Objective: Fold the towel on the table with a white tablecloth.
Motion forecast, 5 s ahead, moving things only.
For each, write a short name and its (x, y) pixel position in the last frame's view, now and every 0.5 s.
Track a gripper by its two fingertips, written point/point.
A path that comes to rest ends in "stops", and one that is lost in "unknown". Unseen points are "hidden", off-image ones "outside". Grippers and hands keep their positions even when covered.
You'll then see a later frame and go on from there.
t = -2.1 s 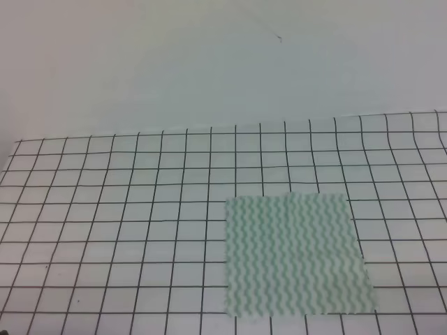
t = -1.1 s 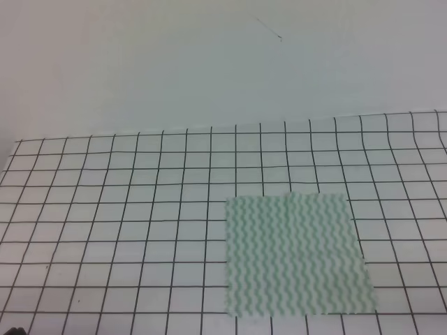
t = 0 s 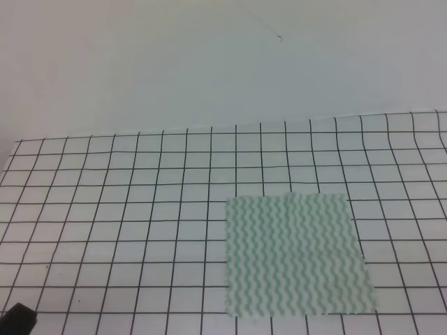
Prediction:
robot's left gripper: (13, 323)/(13, 323) (25, 321)/(25, 321) (56, 294)/(56, 294) (108, 287)/(108, 288) (126, 261)/(126, 261) (132, 262)/(133, 262) (133, 263)/(133, 263) stops
robot's right gripper: outside outside outside (446, 299)/outside (412, 280)/(427, 273) (377, 291)/(399, 285) (370, 297)/(392, 293) (365, 302)/(387, 298) (361, 301)/(383, 299) (361, 302)/(381, 300) (365, 300)/(374, 299)

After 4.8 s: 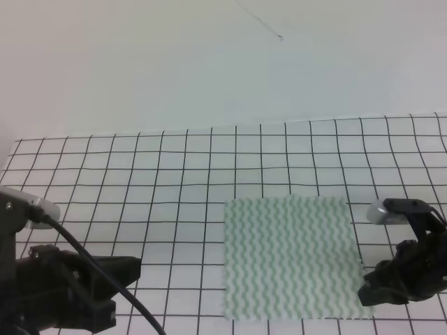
green wavy-striped towel: (293, 260) (293, 260) (293, 260) (293, 260) (293, 260) (293, 260) (293, 260) (293, 261) (292, 262) (289, 249) (286, 233)
robot's left gripper: (135, 264)/(136, 264) (136, 266)/(136, 266) (138, 268)/(138, 268) (139, 273)/(139, 273) stops
robot's right gripper: (363, 301)/(377, 299) (367, 294)/(369, 293) (354, 250)/(355, 250) (366, 282)/(387, 276) (367, 303)/(390, 299) (361, 294)/(384, 291) (357, 303)/(380, 301) (353, 306)/(374, 305) (363, 304)/(368, 304) (352, 268)/(352, 268) (348, 217)/(348, 217)

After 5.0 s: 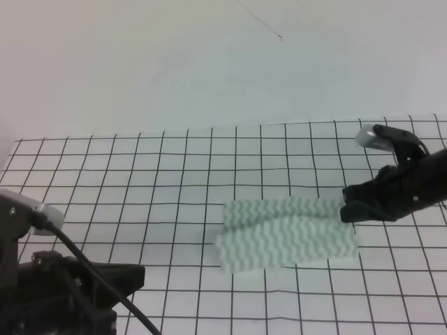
green wavy-striped towel: (286, 233) (291, 223) stops
robot's left gripper: (139, 272)/(139, 272) (139, 272)/(139, 272) (138, 267)/(138, 267) (149, 225)/(149, 225) (178, 206)/(181, 206) (198, 211)/(219, 200) (215, 226)/(239, 214) (225, 232)/(249, 219) (221, 217)/(244, 204) (221, 180)/(242, 169) (242, 184)/(265, 177)
robot's right gripper: (348, 217)/(348, 217) (347, 200)/(356, 201) (333, 161)/(355, 159) (334, 144)/(340, 143) (322, 161)/(324, 160) (301, 187)/(304, 185) (288, 191)/(291, 189) (289, 195)/(291, 194) (314, 190)/(327, 187) (336, 209)/(365, 208) (326, 217)/(350, 219)

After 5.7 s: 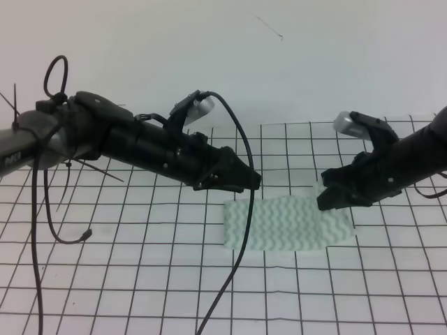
green wavy-striped towel: (288, 222) (288, 223) (288, 223) (289, 222) (289, 222) (289, 221) (289, 221) (281, 221) (270, 222) (260, 224) (257, 225)
robot's left gripper: (247, 181)/(269, 175) (245, 157)/(267, 151) (244, 157)/(265, 151) (242, 163)/(264, 157) (242, 163)/(264, 158) (242, 163)/(264, 157) (242, 163)/(264, 158) (239, 152)/(260, 148) (215, 139)/(233, 135) (210, 140)/(228, 136) (210, 140)/(228, 136)
robot's right gripper: (321, 206)/(322, 206) (316, 206)/(317, 206) (327, 207)/(332, 207) (326, 192)/(351, 190) (334, 206)/(360, 204) (328, 213)/(349, 213) (334, 209)/(342, 209) (321, 197)/(322, 197) (283, 204)/(283, 204) (258, 205)/(258, 205) (239, 209)/(240, 209)

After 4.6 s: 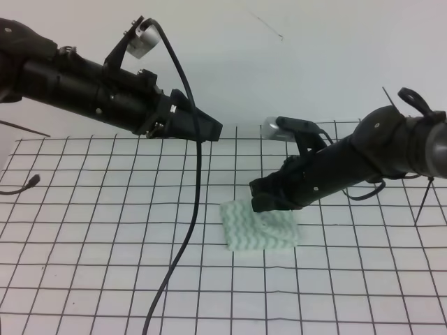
green wavy-striped towel: (258, 224) (257, 225) (255, 227) (253, 228) (252, 227) (250, 226) (249, 225) (249, 223) stops
robot's left gripper: (210, 140)/(228, 137) (210, 140)/(228, 137) (210, 140)/(228, 136) (211, 139)/(228, 135) (211, 140)/(228, 135) (211, 140)/(228, 136) (211, 140)/(229, 135) (211, 140)/(229, 135) (211, 140)/(228, 136) (228, 182)/(249, 192) (252, 225)/(272, 240)
robot's right gripper: (254, 205)/(254, 205) (235, 211)/(239, 212) (222, 200)/(238, 196) (243, 221)/(244, 221) (227, 237)/(228, 237) (222, 202)/(223, 202) (222, 209)/(223, 208) (240, 190)/(241, 189) (272, 199)/(273, 199) (296, 166)/(297, 166) (322, 183)/(323, 183)

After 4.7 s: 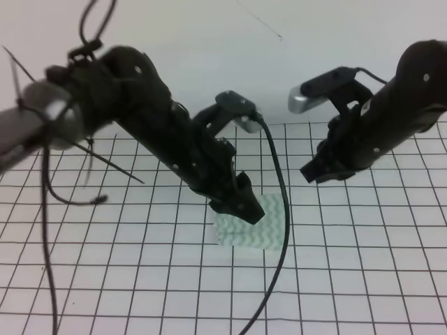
robot's left gripper: (240, 200)/(261, 217) (256, 233)/(274, 246) (271, 220)/(288, 232) (285, 227)/(300, 239) (223, 117)/(229, 122) (86, 50)/(86, 50) outside outside outside outside outside
robot's right gripper: (312, 170)/(313, 170) (324, 185)/(326, 184) (331, 185)/(332, 184) (332, 185)/(333, 184) (371, 108)/(372, 107) outside outside outside outside stops

